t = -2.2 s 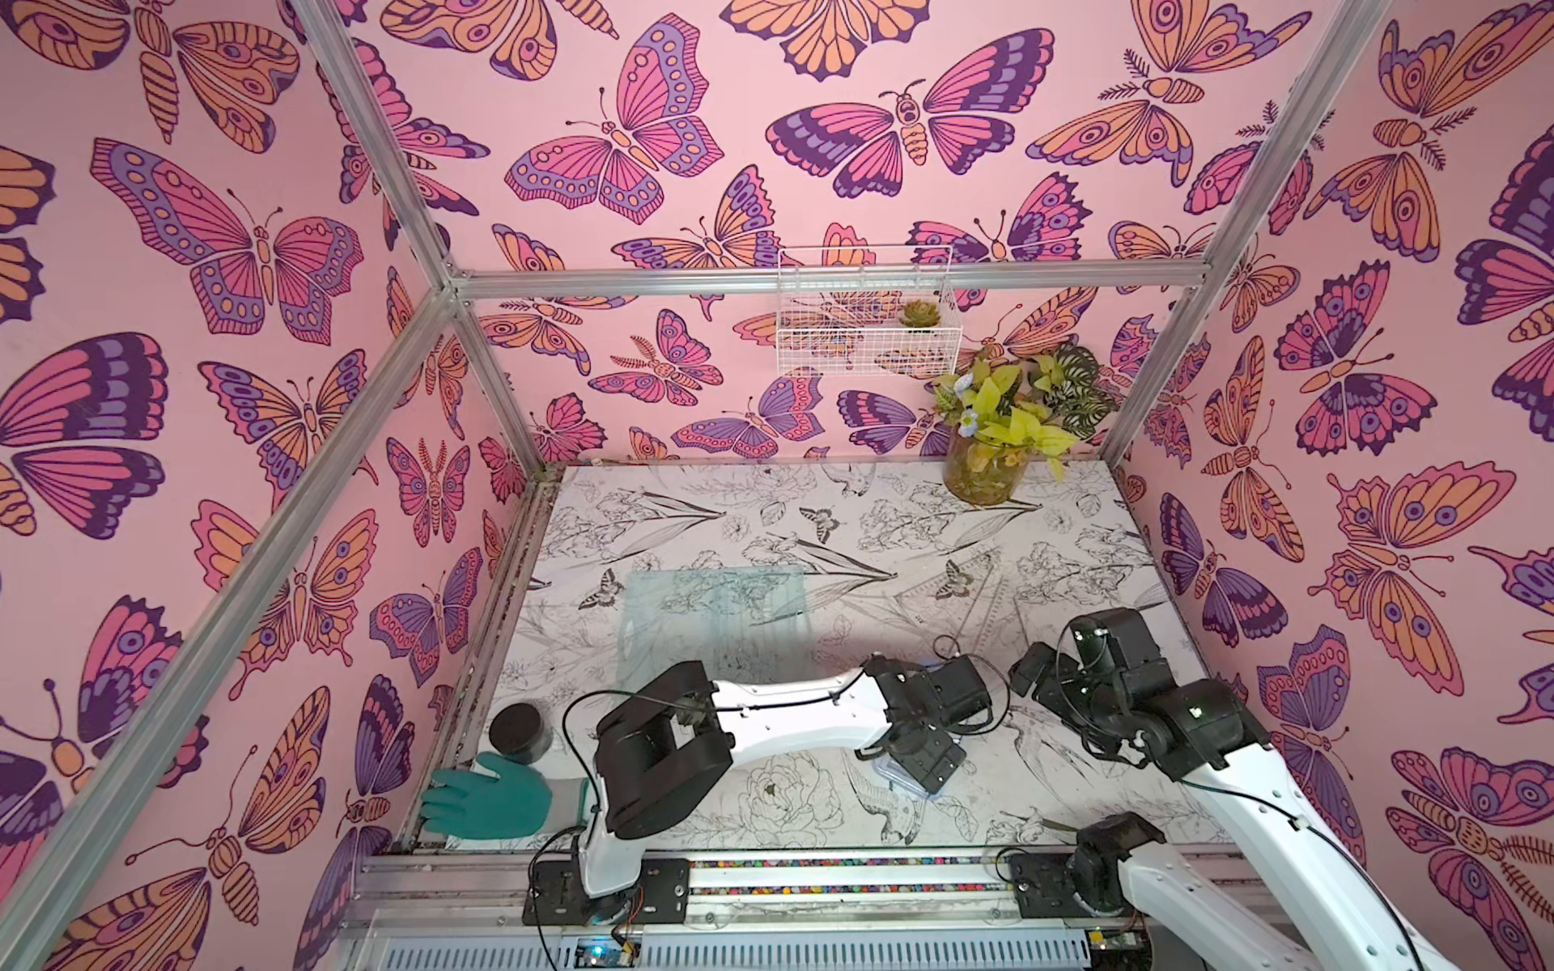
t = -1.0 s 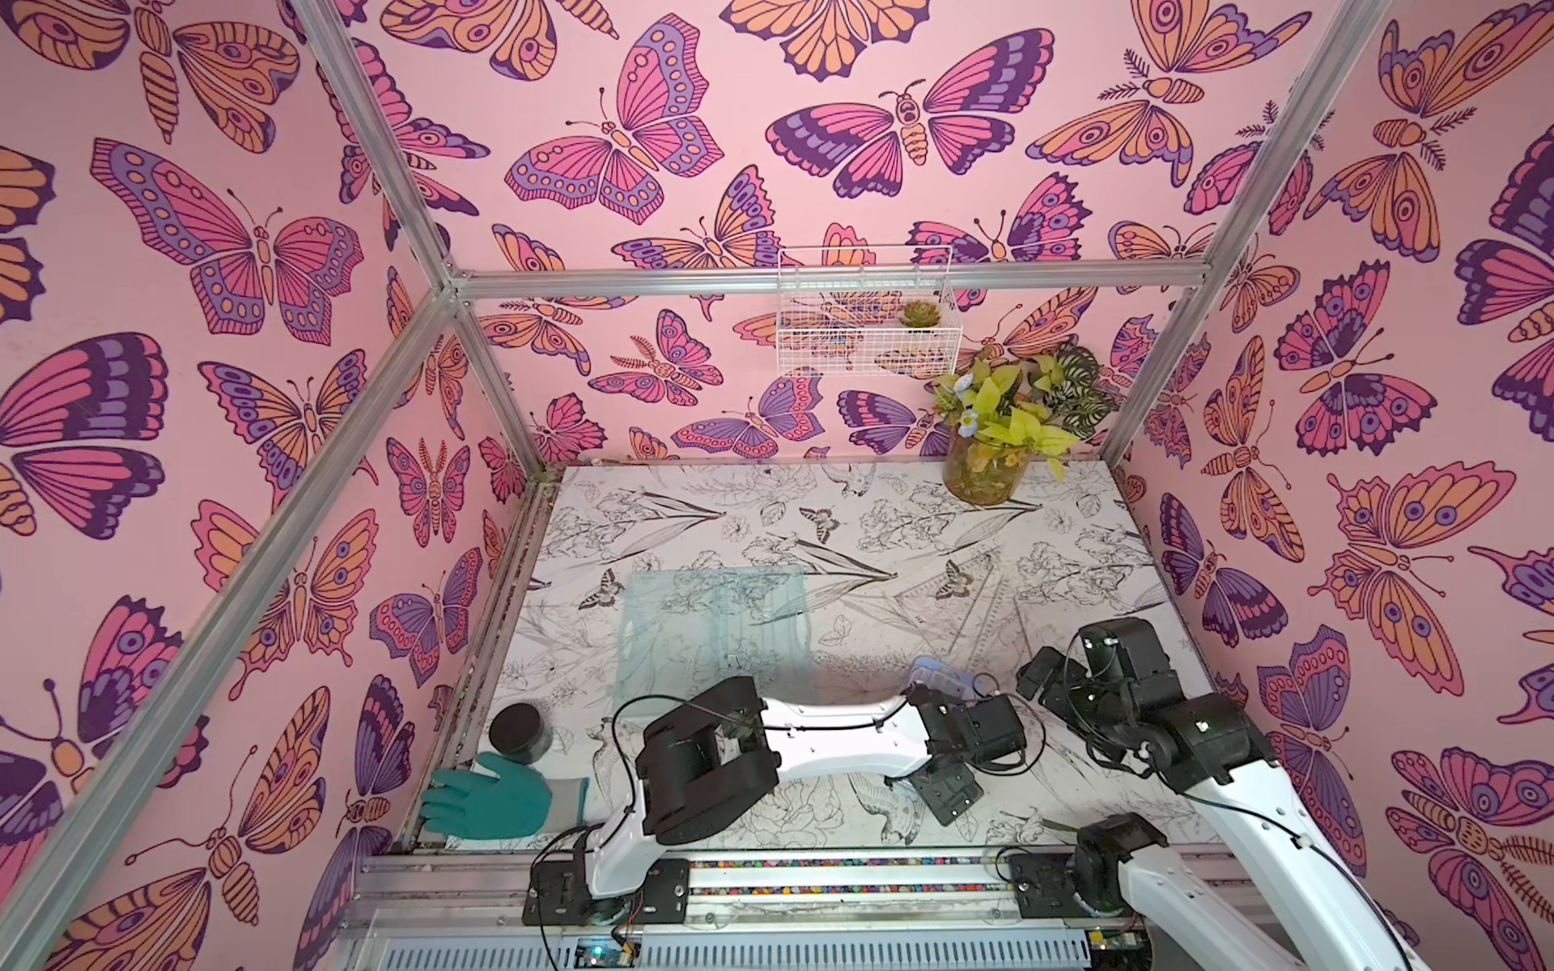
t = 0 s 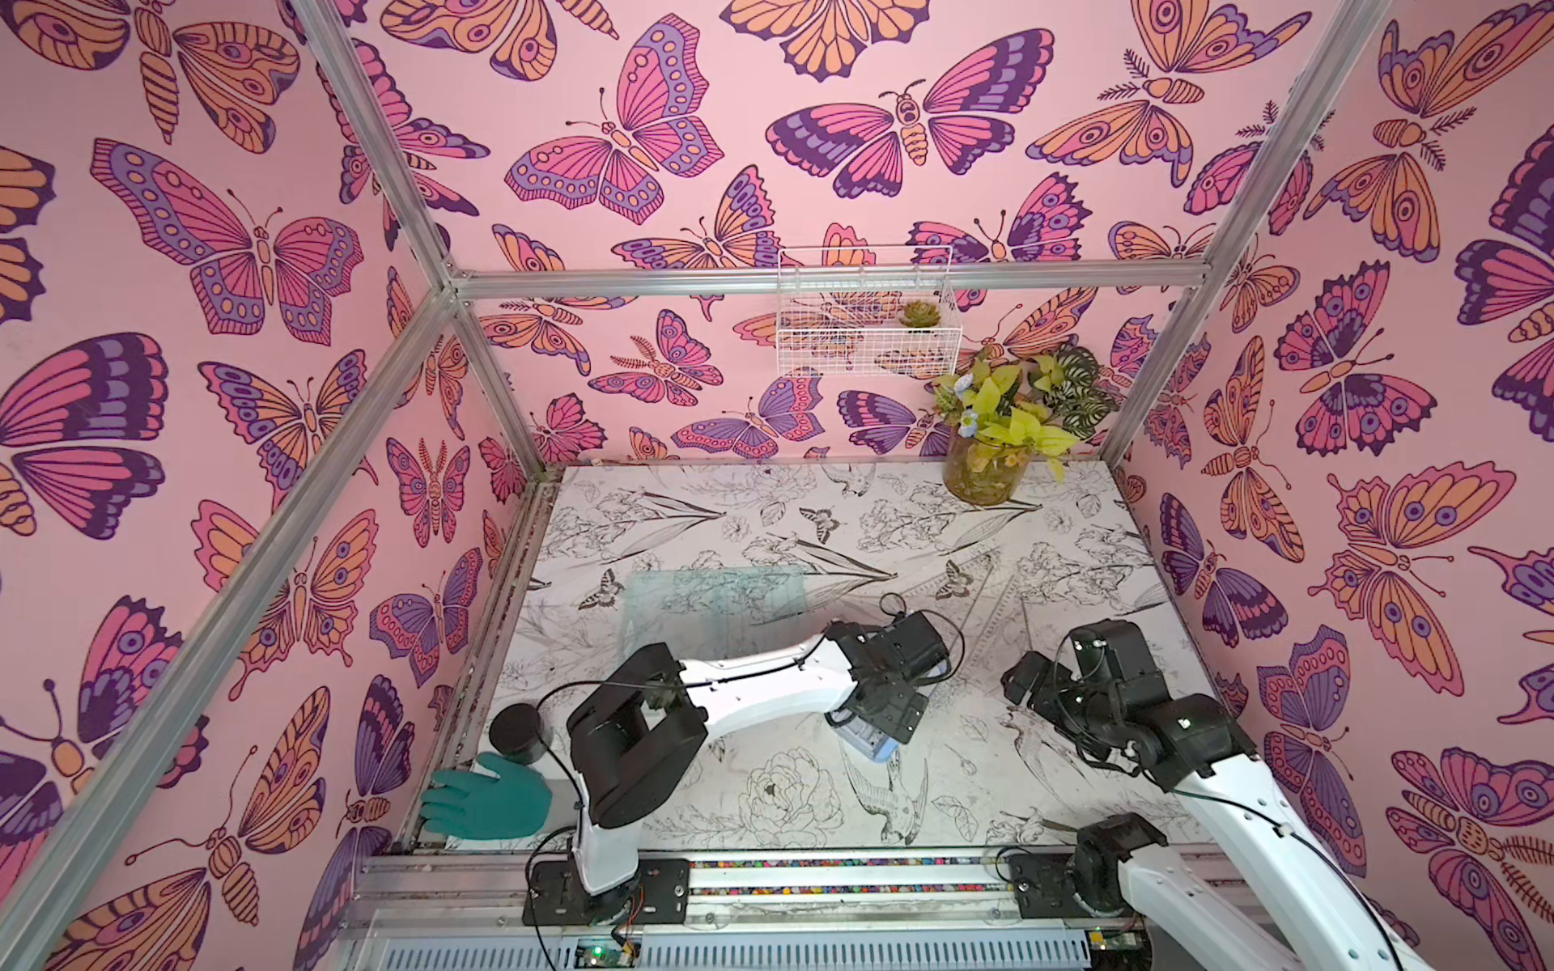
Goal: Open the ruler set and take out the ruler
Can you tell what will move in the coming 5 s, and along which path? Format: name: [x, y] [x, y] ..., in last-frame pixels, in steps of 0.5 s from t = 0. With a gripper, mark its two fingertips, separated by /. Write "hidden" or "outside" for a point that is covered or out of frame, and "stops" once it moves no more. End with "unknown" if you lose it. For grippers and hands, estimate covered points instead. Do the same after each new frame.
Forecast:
blue and clear ruler set case: [891, 694] [891, 694] [891, 694] [891, 697] [891, 699] [903, 706] [916, 700] [918, 708] [911, 732] [927, 723] [930, 733]
robot's left gripper: [847, 685]/[905, 720] [821, 701]/[882, 703] [841, 714]/[889, 688] [819, 738]/[867, 702] [823, 744]/[870, 707] [843, 737]/[886, 700] [865, 729]/[900, 692] [866, 729]/[900, 693] [862, 718]/[895, 682] [852, 674]/[901, 666] [838, 693]/[868, 751]
robot's right gripper: [1003, 678]/[1059, 717] [955, 639]/[997, 663] [898, 602]/[945, 620] [881, 623]/[929, 637] [881, 640]/[929, 652] [887, 647]/[937, 654] [873, 629]/[920, 638] [888, 645]/[928, 653] [902, 684]/[916, 687] [928, 658]/[942, 662] [918, 666]/[927, 668]

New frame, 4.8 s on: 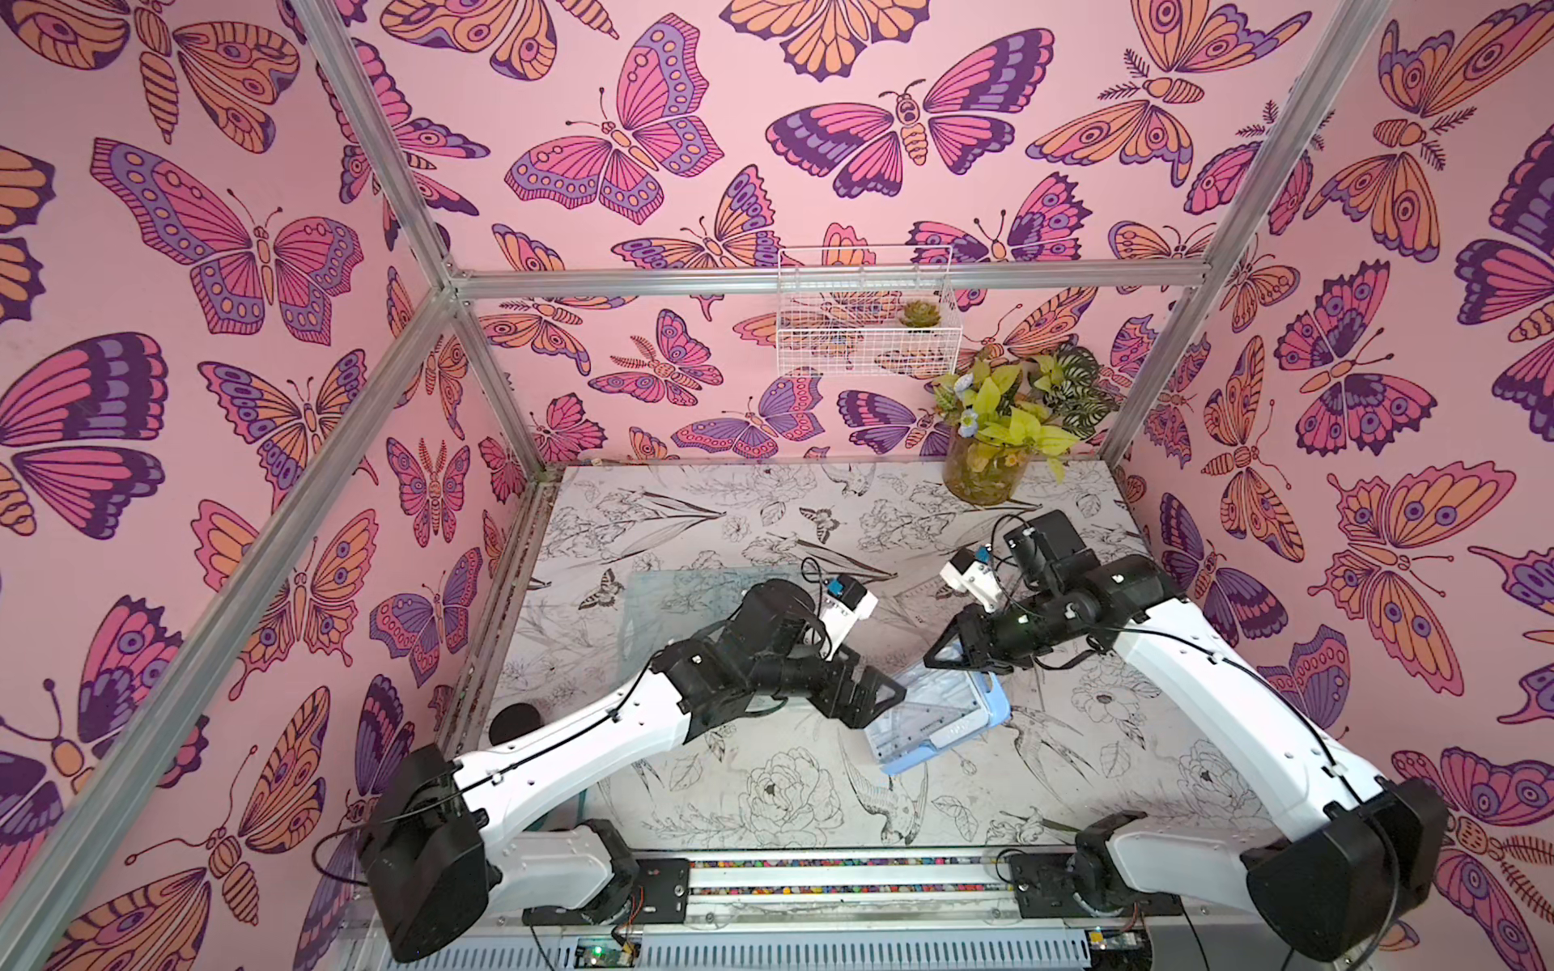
blue and clear ruler set case: [937, 716] [923, 753] [916, 753] [909, 755] [906, 727] [902, 648] [895, 597] [889, 580] stops
robot's left gripper: [860, 662]/[904, 696] [849, 708]/[865, 774] [872, 739]/[879, 781] [883, 770]/[884, 782] [882, 752]/[885, 763] [890, 671]/[895, 680] [891, 621]/[896, 627] [885, 612]/[890, 616] [891, 608]/[893, 612] stops
robot's right gripper: [924, 661]/[936, 664] [906, 695]/[914, 693] [900, 693]/[906, 690] [894, 697]/[899, 692] [894, 682]/[916, 665] [931, 658]/[955, 642] [911, 654]/[921, 649] [923, 632]/[933, 626] [919, 606]/[921, 603] stops

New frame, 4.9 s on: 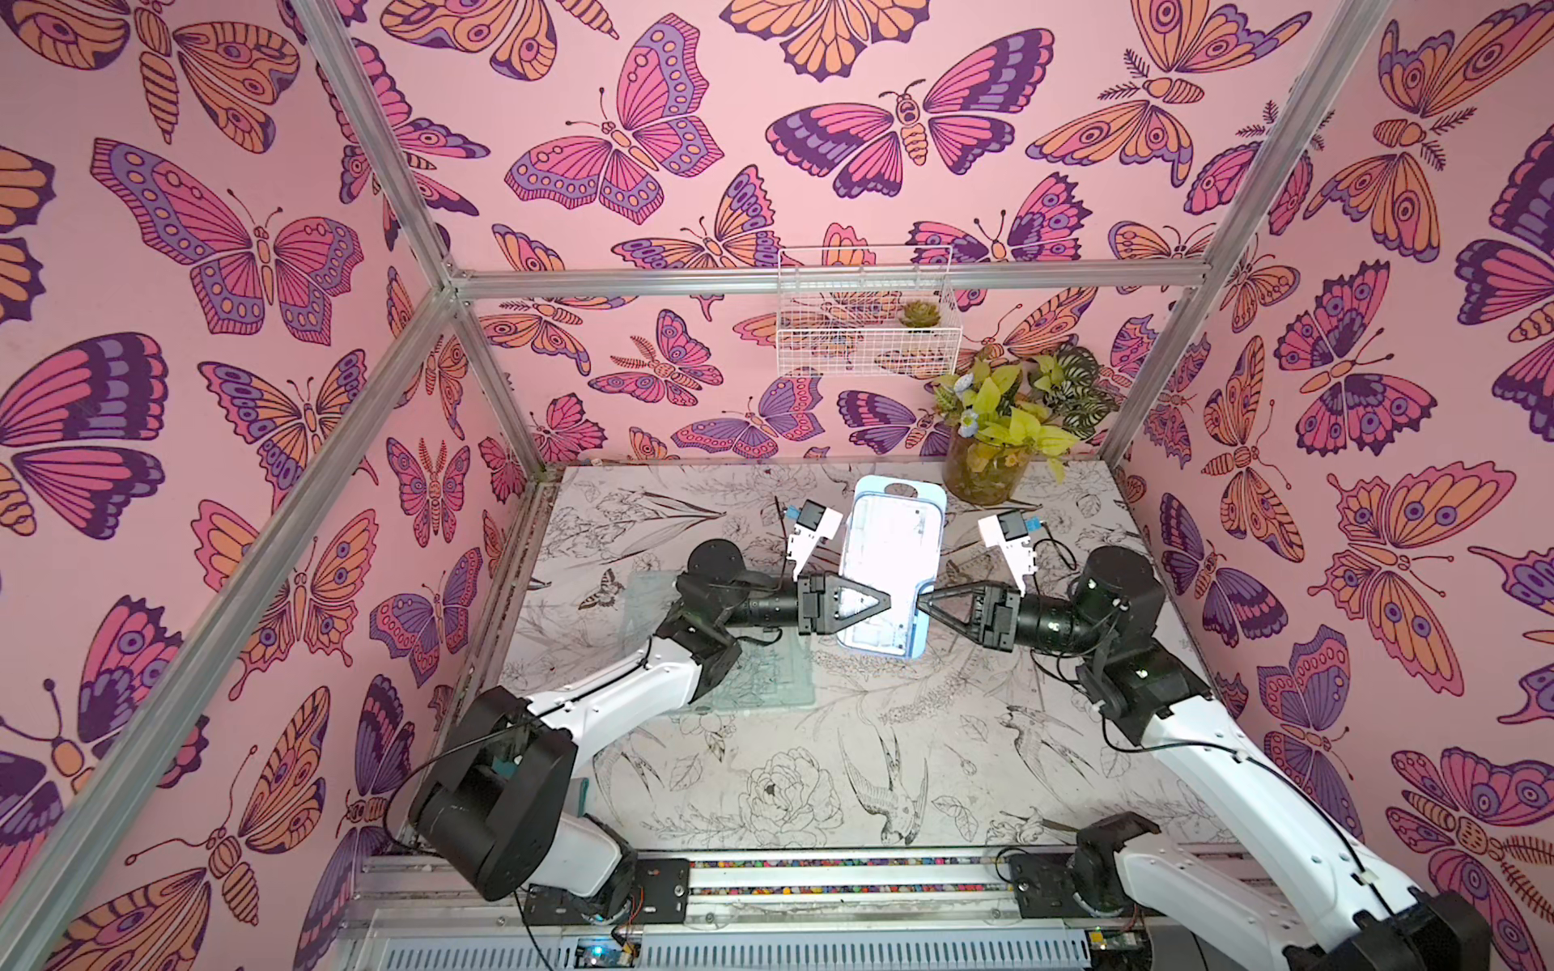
blue and clear ruler set case: [889, 568] [886, 575] [887, 584] [889, 588] [891, 590] [891, 596] [890, 607] [887, 621] stops
robot's left gripper: [890, 601]/[892, 603] [892, 597]/[893, 601] [893, 597]/[894, 602] [884, 599]/[887, 605] [864, 594]/[871, 599] [851, 590]/[864, 600] [838, 566]/[880, 590] [838, 590]/[891, 616] [853, 588]/[913, 620] [864, 587]/[926, 612] [874, 588]/[937, 615]
robot's right gripper: [918, 602]/[918, 601] [915, 610]/[916, 608] [917, 616]/[918, 615] [921, 619]/[922, 617] [922, 619]/[924, 619] [922, 625]/[925, 624] [918, 629]/[922, 629] [910, 649]/[915, 650] stops

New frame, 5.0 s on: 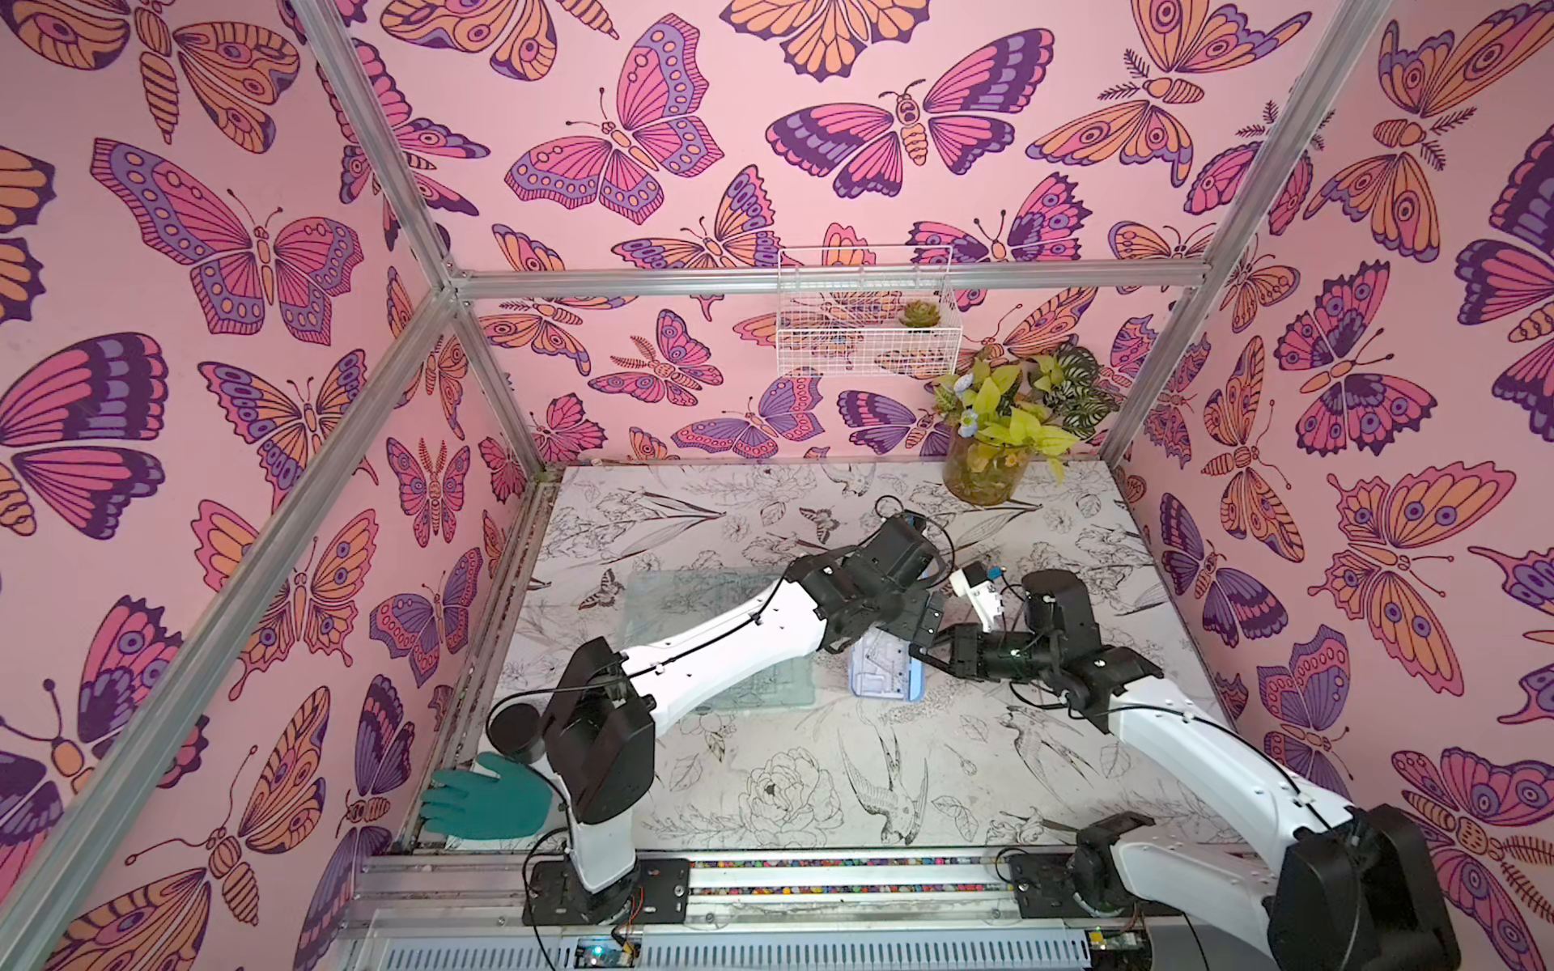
blue and clear ruler set case: [886, 626] [886, 629] [889, 629] [889, 637] [889, 653] [889, 672] [889, 685] stops
robot's left gripper: [874, 588]/[937, 615] [863, 583]/[926, 611] [854, 578]/[919, 606] [821, 576]/[888, 603] [758, 598]/[826, 618] [714, 595]/[785, 608] [698, 591]/[770, 600] [716, 629]/[781, 642] [766, 743]/[820, 784] [763, 804]/[806, 849] [774, 821]/[803, 847]
robot's right gripper: [910, 650]/[916, 652] [910, 651]/[916, 652] [912, 650]/[918, 651] [912, 650]/[918, 651] [910, 666]/[916, 669] [908, 694]/[915, 697] [906, 685]/[930, 696] [907, 669]/[939, 671] [942, 662]/[983, 664] [953, 660]/[995, 664] [957, 663]/[1000, 666]

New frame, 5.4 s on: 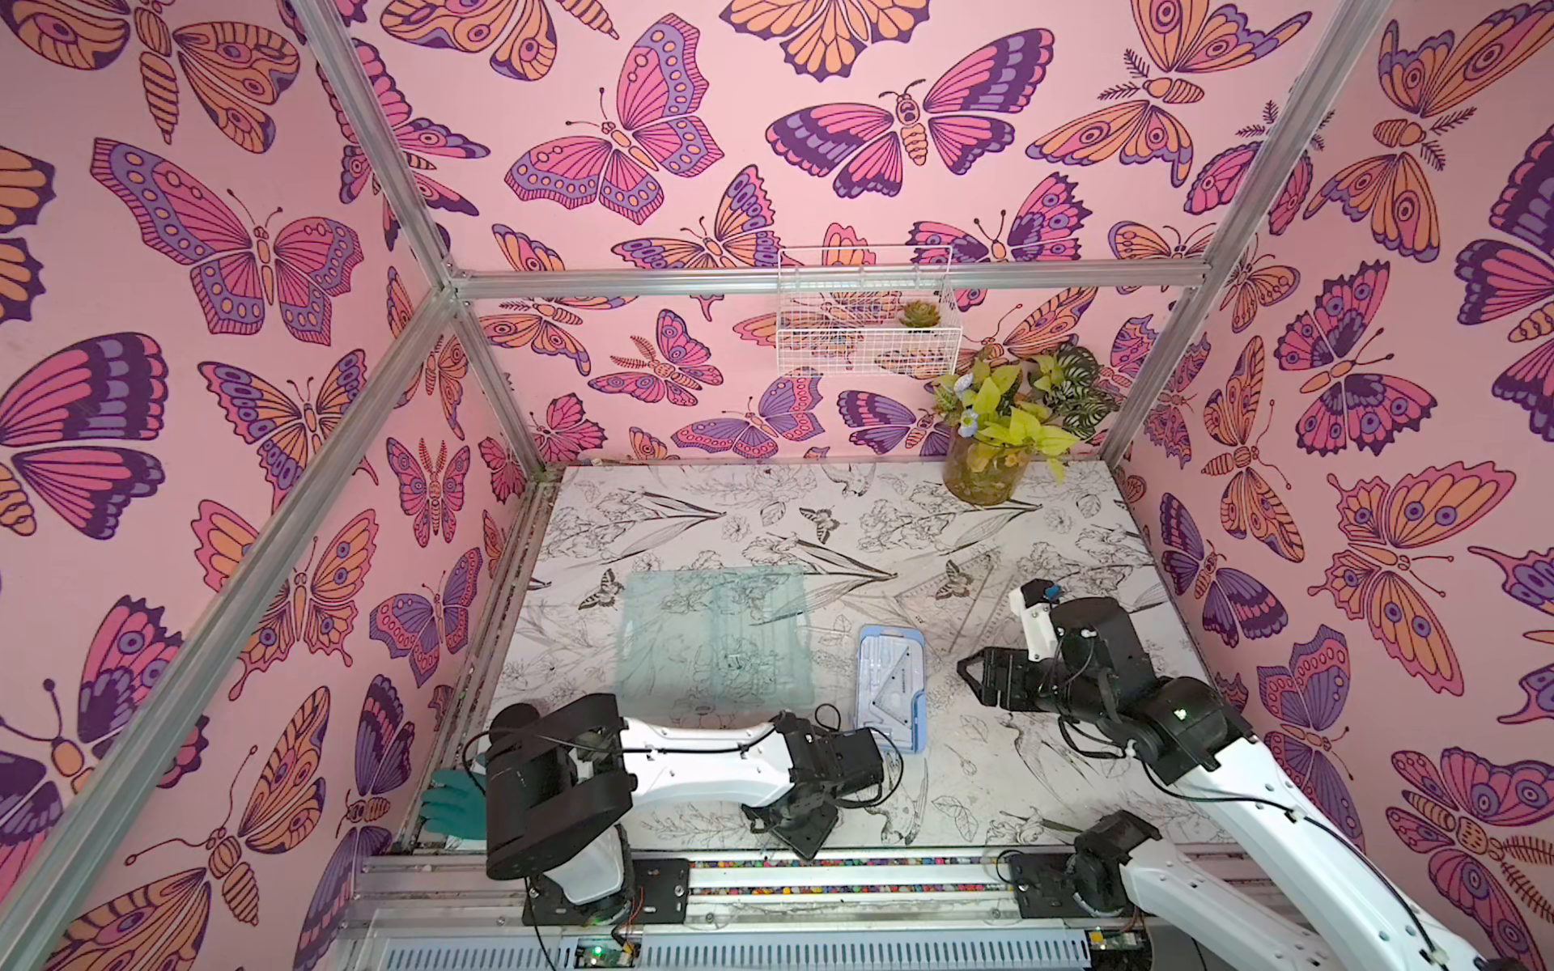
robot's left gripper: [770, 813]/[806, 843] [779, 817]/[801, 834] [782, 818]/[797, 830] [777, 819]/[794, 835] [756, 714]/[816, 735] [740, 691]/[800, 696] [746, 694]/[802, 699] [743, 690]/[799, 695] [736, 685]/[791, 692] stops
robot's right gripper: [958, 666]/[1002, 670] [958, 664]/[1002, 668] [961, 665]/[1005, 669] [962, 664]/[1006, 668] [945, 710]/[990, 713] [897, 802]/[942, 773] [885, 802]/[928, 766] [871, 830]/[909, 788] [865, 828]/[889, 803] [869, 822]/[883, 808] [869, 808]/[883, 793]

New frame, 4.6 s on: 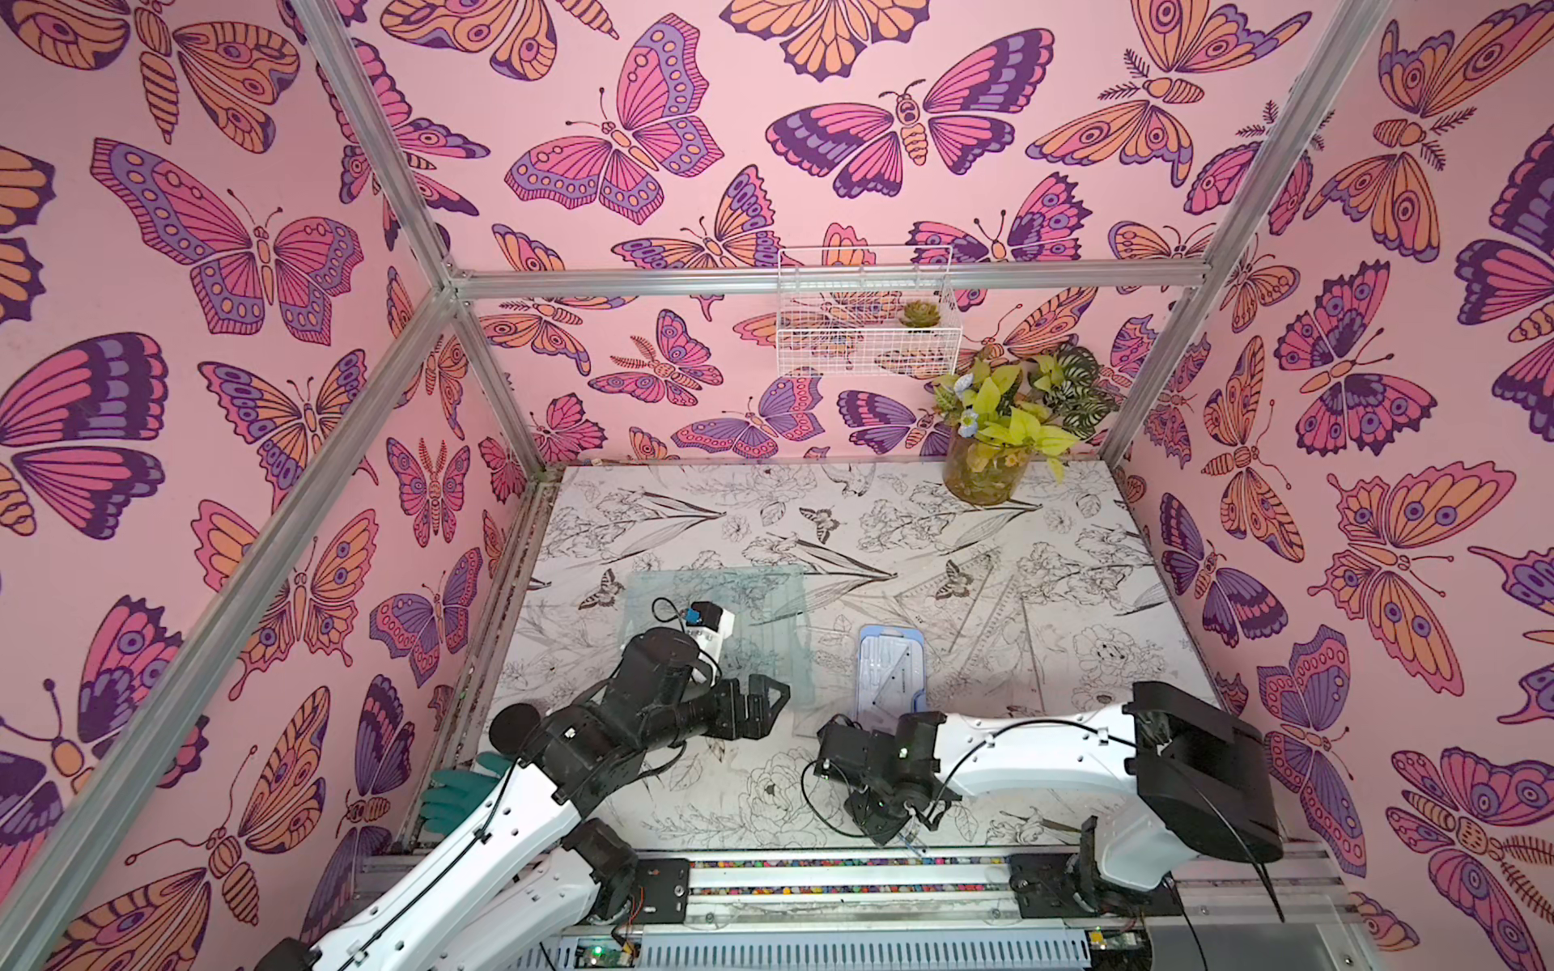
robot's left gripper: [732, 685]/[787, 691] [731, 685]/[787, 690] [720, 683]/[778, 687] [715, 685]/[774, 687] [715, 684]/[773, 687] [714, 684]/[772, 686] [700, 680]/[759, 678] [698, 680]/[758, 677] [698, 680]/[757, 676] [697, 680]/[757, 676] [682, 676]/[743, 669]
robot's right gripper: [869, 822]/[883, 808] [867, 807]/[884, 790] [865, 833]/[891, 802] [867, 827]/[880, 812] [869, 820]/[880, 809] [868, 816]/[888, 792] [847, 830]/[881, 790] [856, 811]/[876, 790] [900, 810]/[917, 799] [936, 781]/[957, 776] [898, 788]/[933, 775]

